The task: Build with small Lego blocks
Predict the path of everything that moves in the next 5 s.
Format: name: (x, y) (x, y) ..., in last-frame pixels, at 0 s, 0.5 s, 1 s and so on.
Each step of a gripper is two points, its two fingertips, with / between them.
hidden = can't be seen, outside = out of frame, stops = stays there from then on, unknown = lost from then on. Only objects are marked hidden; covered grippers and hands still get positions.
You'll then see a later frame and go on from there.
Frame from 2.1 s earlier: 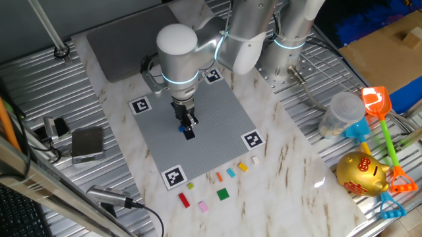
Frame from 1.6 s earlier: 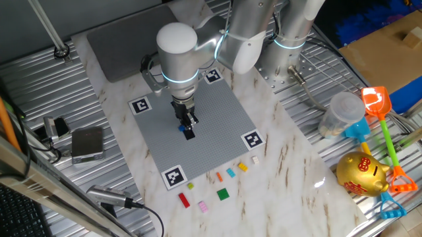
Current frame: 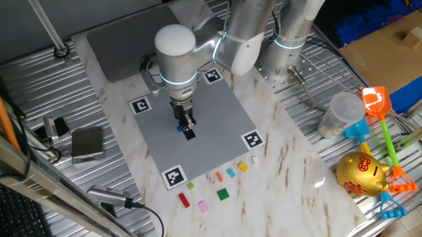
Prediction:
gripper: (185, 128)/(184, 125) (186, 130)/(182, 124) (187, 130)/(182, 123) (187, 130)/(182, 122) (186, 129)/(183, 125) (186, 129)/(183, 125) (186, 130)/(183, 125) (186, 129)/(183, 125) (186, 125)/(183, 121) (188, 122)/(182, 115) (181, 116)/(179, 115)

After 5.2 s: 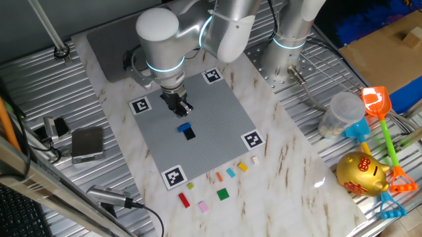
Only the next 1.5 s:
gripper: (180, 116)/(180, 116) (179, 116)/(179, 116) (179, 115)/(179, 115) (164, 112)/(164, 112)

